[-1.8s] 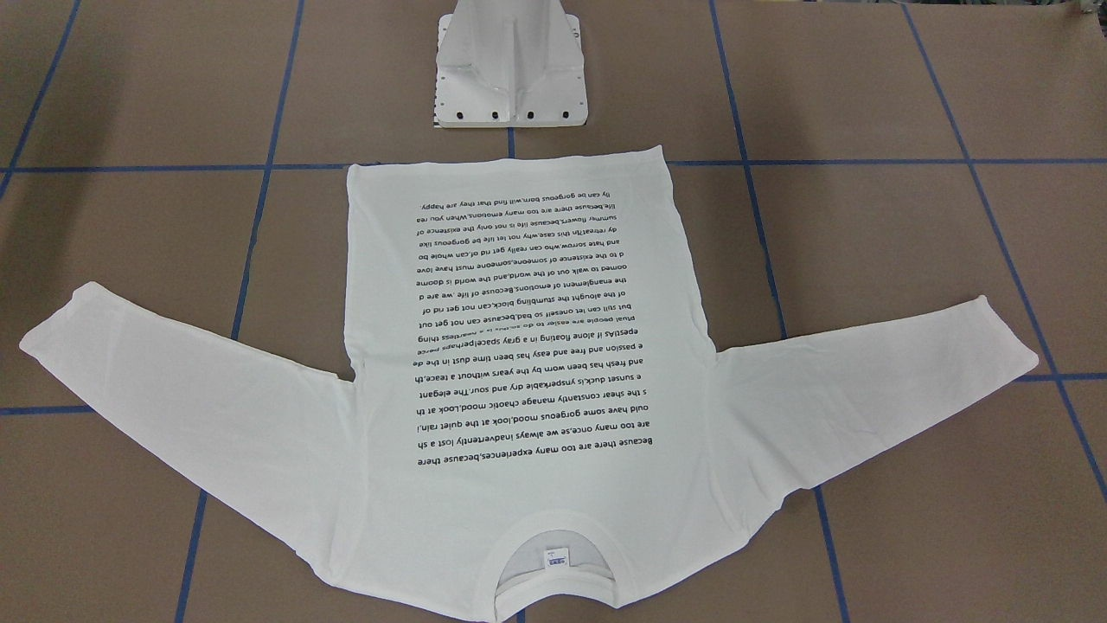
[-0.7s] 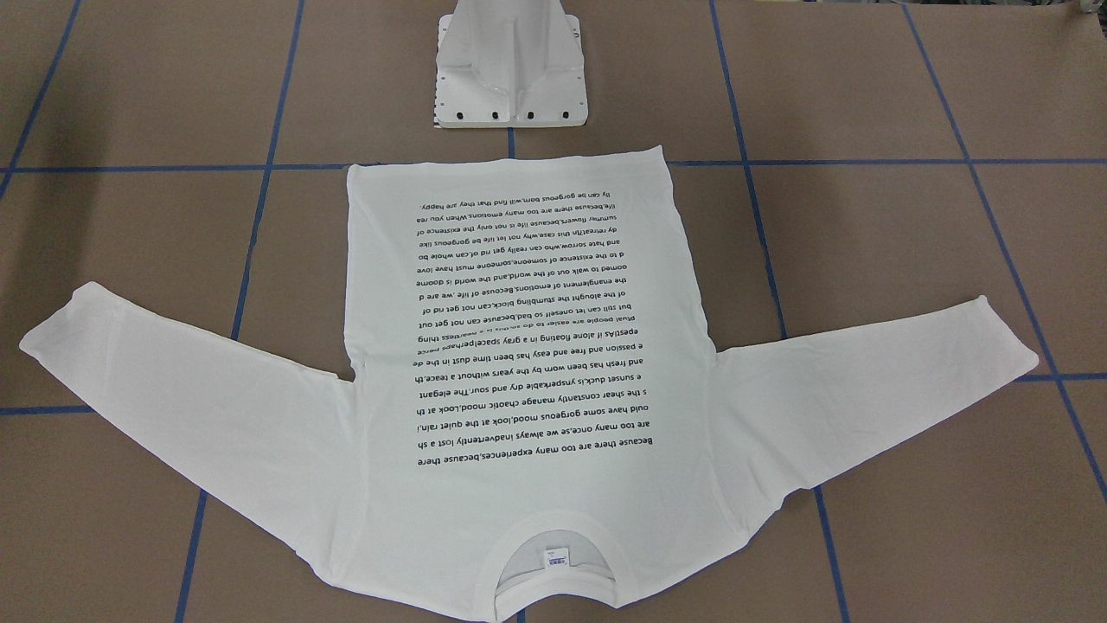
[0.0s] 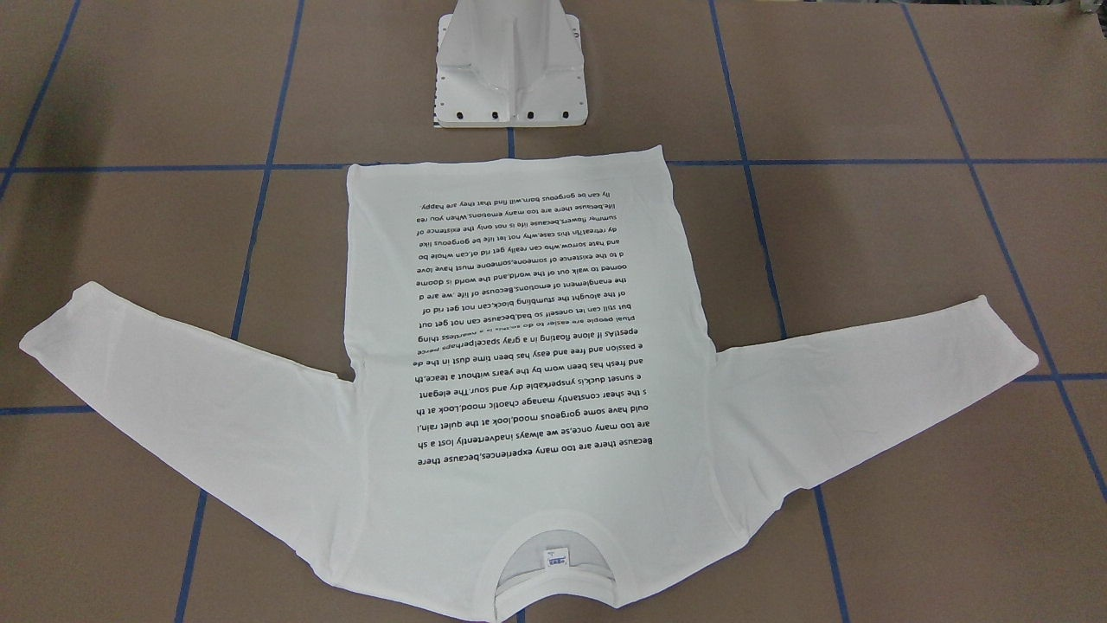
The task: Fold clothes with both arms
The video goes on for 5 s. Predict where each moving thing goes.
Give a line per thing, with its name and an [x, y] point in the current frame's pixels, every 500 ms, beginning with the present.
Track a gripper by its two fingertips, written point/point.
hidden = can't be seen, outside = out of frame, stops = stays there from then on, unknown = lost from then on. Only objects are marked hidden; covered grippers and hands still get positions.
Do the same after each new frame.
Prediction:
robot's right gripper: outside outside [29, 307]/outside [56, 334]/outside [68, 334]/[6, 339] [72, 332]/[13, 337] [69, 334]/[18, 338] [64, 338]/[37, 341] [49, 335]/[47, 336] [39, 316]/[36, 317] [136, 325]/[133, 325]

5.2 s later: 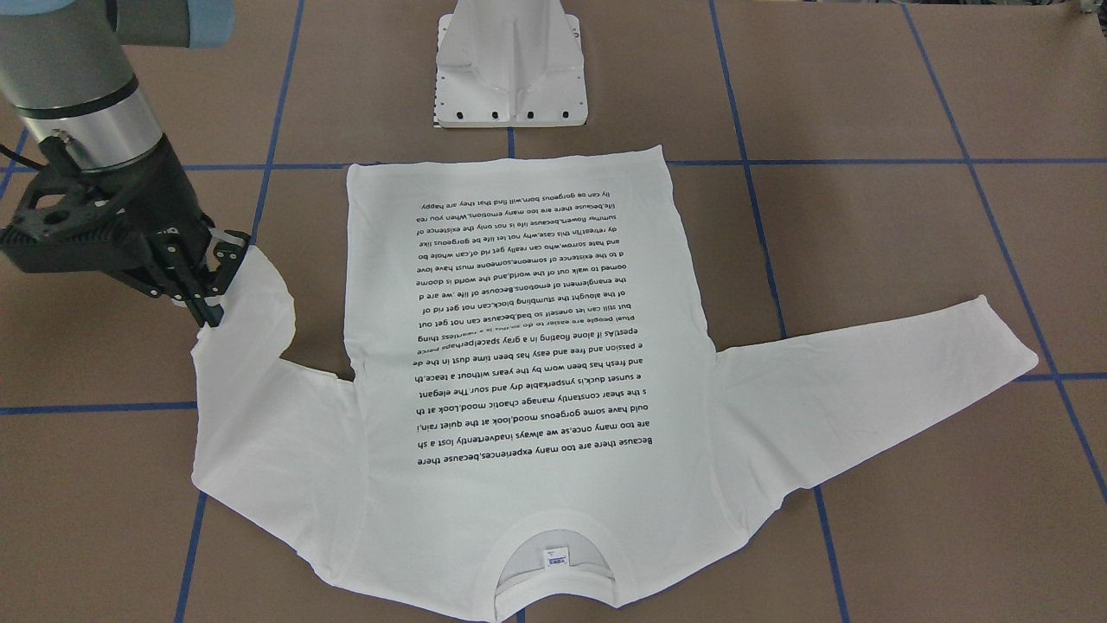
white long-sleeved shirt with black text: [545, 396] [561, 395] [576, 395] stops
robot's left gripper: outside outside outside outside outside outside outside outside/[1087, 244] [1075, 291]/[1012, 265] [1038, 298]/[979, 273] [1017, 303]/[964, 278]
robot's right gripper: [212, 323]/[209, 323] [407, 329]/[404, 329] [600, 359]/[598, 359] [662, 344]/[654, 344] [711, 340]/[651, 335] [633, 383]/[551, 371] [407, 378]/[317, 381] [180, 310]/[85, 329] [104, 278]/[7, 298] stops

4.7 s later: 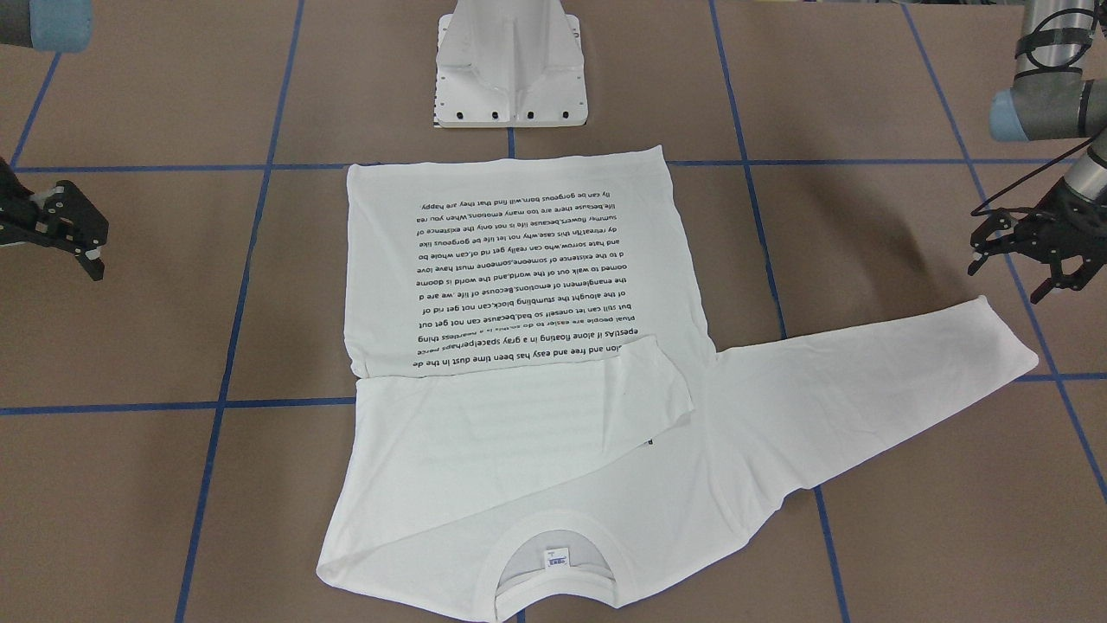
white long-sleeved shirt with black text: [579, 395] [579, 395] [579, 395] [579, 395] [579, 395] [578, 395] [577, 395] [574, 395] [559, 395] [544, 395] [540, 393]
robot's left gripper: [1030, 300]/[972, 274] [1010, 306]/[963, 284] [996, 312]/[966, 298] [996, 312]/[966, 298] [991, 311]/[965, 298] [983, 307]/[971, 301] [968, 301]/[967, 300] [943, 313]/[942, 312] [876, 345]/[876, 344] [716, 368]/[715, 367] [541, 343]/[540, 343]

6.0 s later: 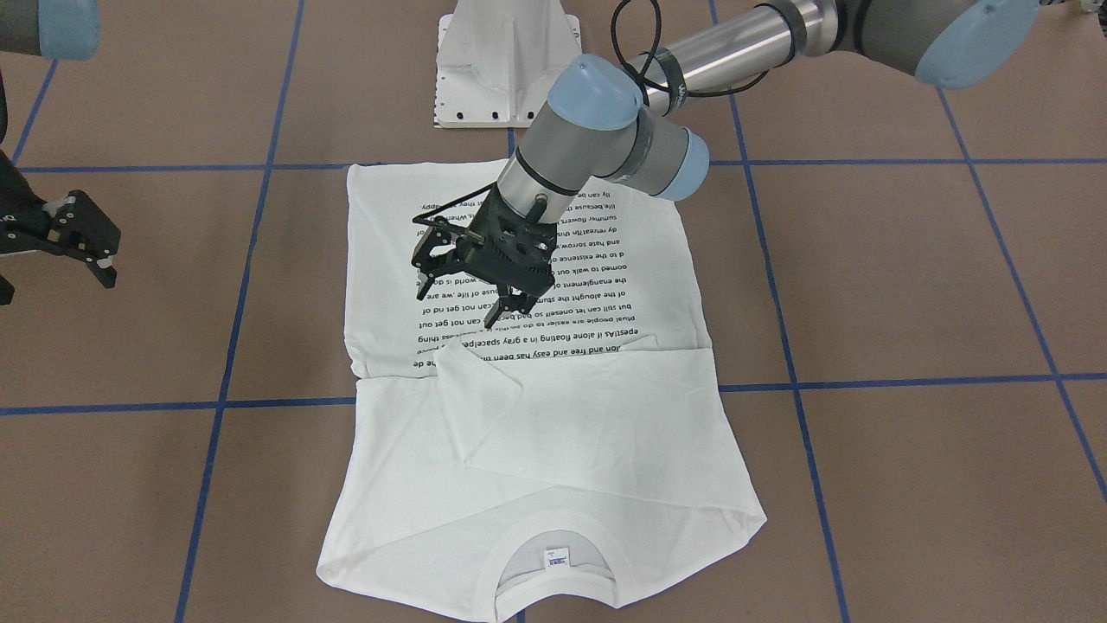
robot's left gripper: [483, 326]/[427, 301] [607, 326]/[540, 291] [743, 332]/[675, 290] [770, 322]/[702, 279] [778, 307]/[711, 265] stops
robot's right gripper: [112, 283]/[17, 299] [280, 320]/[196, 328] [439, 368]/[366, 366] [510, 383]/[453, 375] [532, 395]/[485, 388] [529, 395]/[485, 389] [522, 395]/[486, 390] [515, 394]/[497, 392] [502, 396]/[501, 396] [413, 410]/[412, 410] [359, 420]/[358, 420]

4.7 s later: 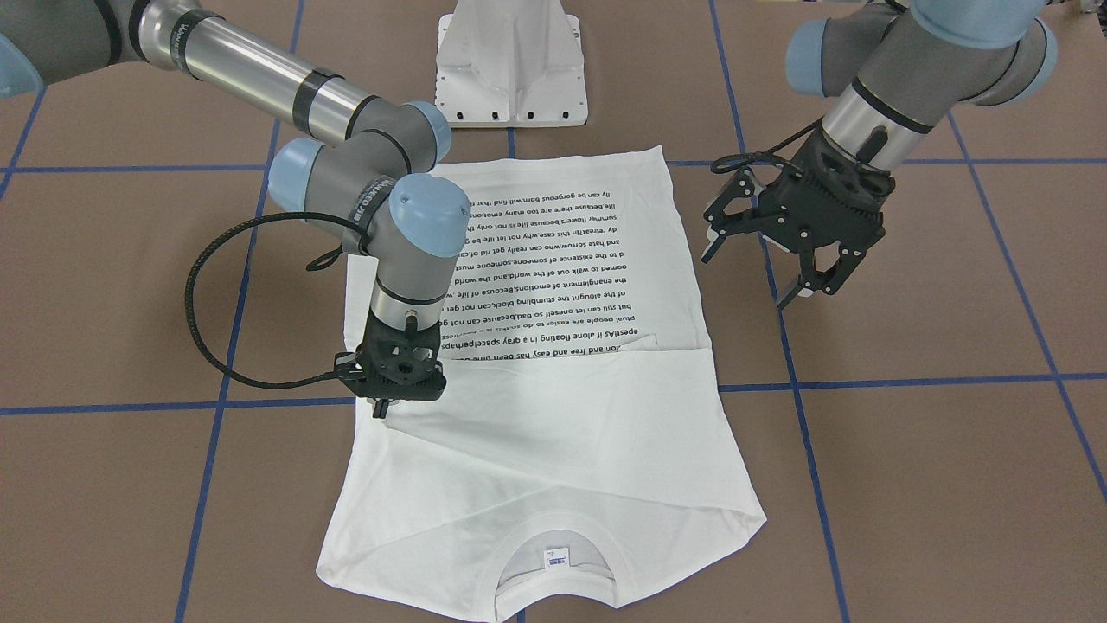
robot's left gripper: [776, 304]/[708, 261] [776, 303]/[709, 261] [771, 299]/[704, 256] [758, 240]/[694, 201] [717, 176]/[659, 148] [704, 155]/[650, 141] [703, 166]/[652, 160] [688, 158]/[650, 154] [682, 156]/[652, 152] [675, 157]/[646, 154] [670, 157]/[645, 154]
robot's right gripper: [383, 413]/[381, 413] [367, 423]/[356, 422] [405, 392]/[344, 395] [368, 269]/[298, 278] [363, 181]/[301, 187] [372, 149]/[314, 152] [377, 145]/[320, 147] stops

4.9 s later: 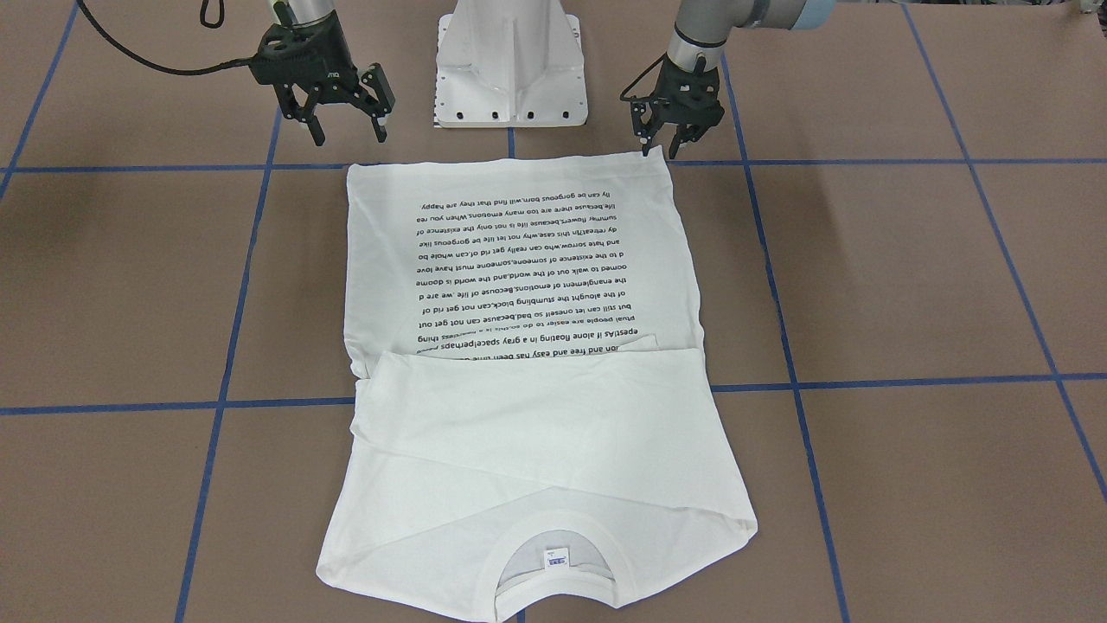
robot's left gripper: [670, 157]/[645, 154] [665, 156]/[640, 153] [663, 156]/[639, 153] [656, 156]/[648, 155] [650, 151]/[650, 151] [638, 135]/[637, 135] [633, 127]/[632, 127] stops
robot's right gripper: [382, 142]/[325, 145] [382, 142]/[325, 145] [383, 142]/[326, 145] [384, 141]/[327, 145] [384, 144]/[328, 147] [386, 149]/[338, 150] [371, 167]/[332, 166] [371, 171]/[334, 170] [374, 174]/[341, 173] [372, 179]/[343, 179] [369, 182]/[346, 182]

